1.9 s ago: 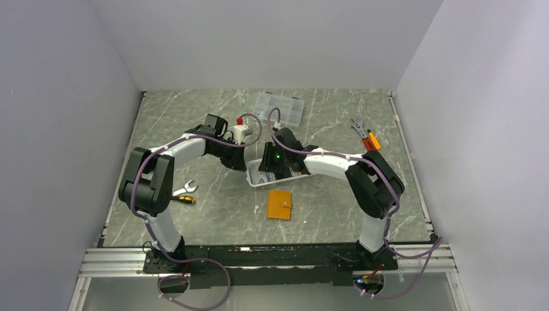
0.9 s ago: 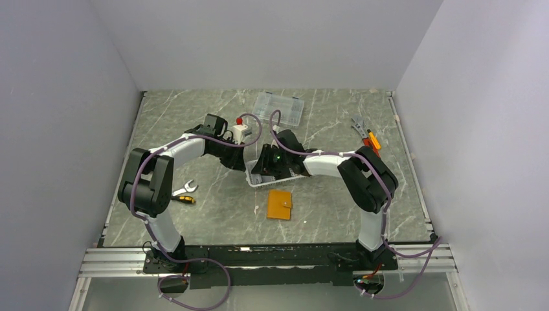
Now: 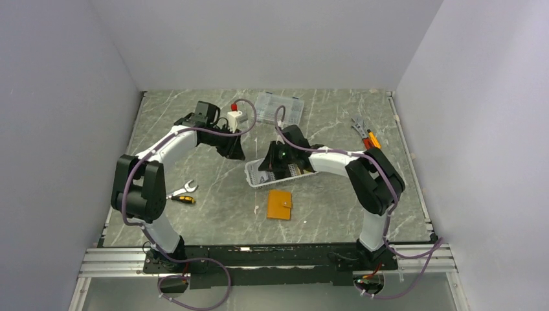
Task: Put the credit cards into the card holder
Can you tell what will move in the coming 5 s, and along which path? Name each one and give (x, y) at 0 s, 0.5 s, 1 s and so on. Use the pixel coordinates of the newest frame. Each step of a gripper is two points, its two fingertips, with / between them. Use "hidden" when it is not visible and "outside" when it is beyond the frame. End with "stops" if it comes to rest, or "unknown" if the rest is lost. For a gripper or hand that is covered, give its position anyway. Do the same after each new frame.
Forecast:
silver credit card: (262, 174) (262, 164) (261, 161) (261, 158) (261, 158) (261, 161) (259, 161) (261, 167) (265, 170) (279, 170) (289, 171)
gray credit card: (257, 174) (259, 166) (259, 163) (259, 161) (259, 161) (259, 162) (256, 160) (254, 153) (253, 150) (257, 157) (261, 165)
robot's left gripper: (243, 157)/(245, 158) (249, 158)/(255, 164) (255, 163)/(257, 166) (253, 166)/(254, 167) (248, 160)/(249, 160) (252, 165)/(254, 167) (249, 165)/(249, 165) (246, 160)/(246, 160) (244, 155)/(244, 155) (248, 160)/(248, 160) (252, 177)/(252, 177)
robot's right gripper: (260, 169)/(261, 169) (261, 156)/(262, 157) (257, 152)/(257, 152) (257, 154)/(258, 154) (261, 159)/(262, 160) (259, 158)/(259, 159) (256, 158)/(257, 158) (257, 157)/(258, 158) (262, 161)/(262, 162) (276, 172)/(276, 172) (289, 168)/(290, 168)

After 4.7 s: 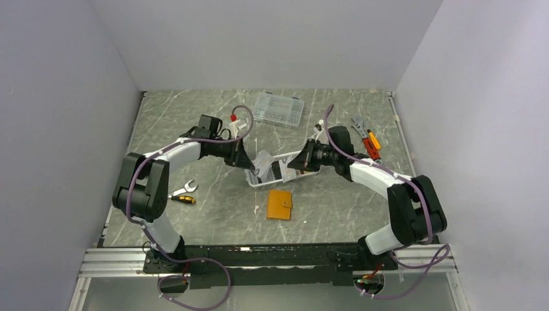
orange card holder: (280, 204) (280, 204) (280, 204) (280, 204) (280, 204) (283, 204) (286, 204) (289, 205) (291, 206) (291, 206) hidden
silver credit card: (289, 170) (289, 172) (289, 174) (289, 176) (287, 193) (289, 206) hidden hidden (311, 210) stops
robot's left gripper: (254, 167)/(254, 167) (250, 176)/(250, 176) (246, 172)/(250, 173) (242, 167)/(249, 168) (248, 152)/(253, 157) (249, 180)/(252, 190) (272, 206)/(272, 217) (283, 209)/(282, 220) (288, 206)/(287, 217) (298, 199)/(296, 224) (299, 198)/(297, 218)
robot's right gripper: (288, 166)/(288, 166) (289, 168)/(290, 169) (289, 169)/(289, 169) (289, 169)/(290, 169) (283, 190)/(283, 190) (291, 201)/(291, 201) (297, 200)/(297, 201) (306, 199)/(307, 199) (312, 202)/(312, 202) stops

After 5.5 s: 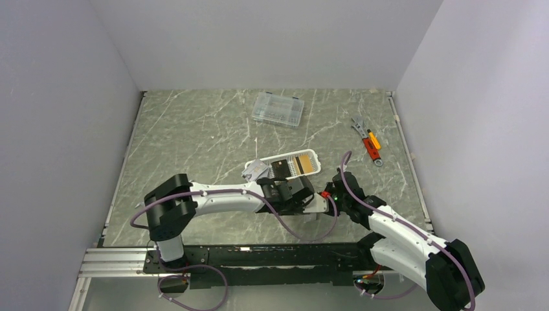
orange card holder: hidden (296, 199) (297, 198) (296, 198) (295, 204) (290, 203) (283, 202) (280, 201) (278, 201) (274, 201) (270, 202)
silver credit card: (312, 213) (312, 210) (312, 213) (310, 210) (300, 209) (293, 209) (289, 208) (286, 206) stops
robot's left gripper: (289, 197)/(289, 206) (283, 191)/(283, 191) (285, 198)/(285, 198) (287, 201)/(287, 201) (285, 209)/(285, 209) (276, 202)/(282, 213) (278, 193)/(284, 206) (272, 193)/(274, 196) (273, 190)/(278, 202) (272, 191)/(275, 200) (269, 192)/(271, 196)
robot's right gripper: (313, 207)/(313, 207) (314, 208)/(314, 208) (315, 209)/(315, 209) (311, 204)/(312, 204) (303, 201)/(303, 201) (293, 202)/(293, 202) (288, 199)/(288, 199) (286, 198)/(286, 198) (282, 195)/(282, 195) stops

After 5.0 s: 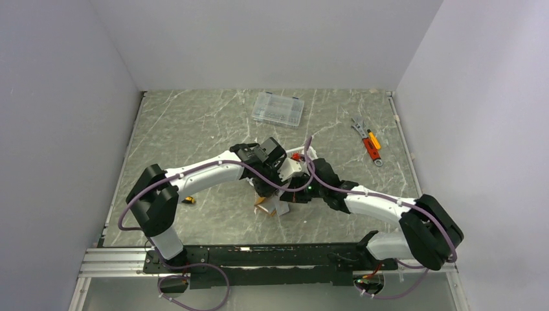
orange card holder: (270, 202) (268, 202) (269, 208) (267, 213) (259, 214) (258, 213) (256, 211) (255, 209) (254, 208) stops
silver credit card: (281, 205) (284, 211) (289, 214) (289, 216) (282, 214) (280, 216) (278, 217) (276, 218) (275, 220) (273, 221) (270, 218)
robot's left gripper: (268, 192)/(269, 196) (261, 192)/(263, 195) (262, 195)/(262, 195) (259, 209)/(259, 209) (241, 201)/(241, 201) stops
robot's right gripper: (281, 198)/(281, 198) (284, 206)/(284, 206) (290, 210)/(290, 210) (291, 210)/(291, 210) (275, 205)/(276, 205) (270, 212)/(271, 212) (275, 218)/(275, 218) (272, 217)/(272, 217) (273, 221)/(273, 221) (271, 219)/(271, 219) (271, 215)/(271, 215)

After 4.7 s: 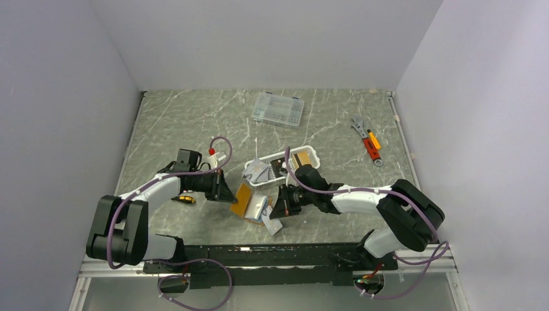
silver credit card: (272, 222) (269, 215) (265, 209) (261, 210) (257, 211) (266, 214) (277, 216) (273, 215) (268, 214) (263, 213) (259, 212)
robot's right gripper: (270, 217)/(270, 217) (271, 214)/(271, 214) (264, 204)/(264, 204) (255, 204)/(255, 204) (254, 207)/(254, 207) (264, 204)/(264, 204) (276, 212)/(276, 212) (278, 216)/(278, 216) (276, 216)/(276, 216) (264, 206)/(264, 206) (258, 209)/(258, 209)

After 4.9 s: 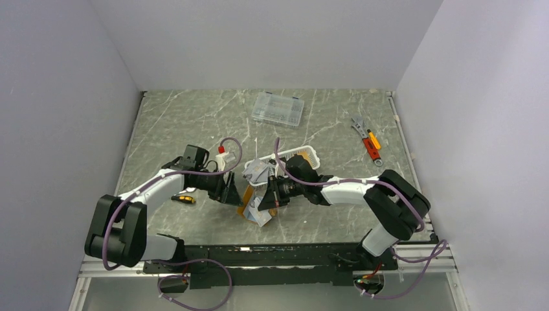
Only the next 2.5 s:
silver credit card: (259, 212) (258, 212) (258, 212) (259, 213) (267, 218) (277, 226)
robot's right gripper: (258, 208)/(258, 208) (255, 207)/(255, 207) (255, 208)/(255, 207) (258, 209)/(258, 209) (272, 217)/(273, 217) (276, 221)/(277, 221)

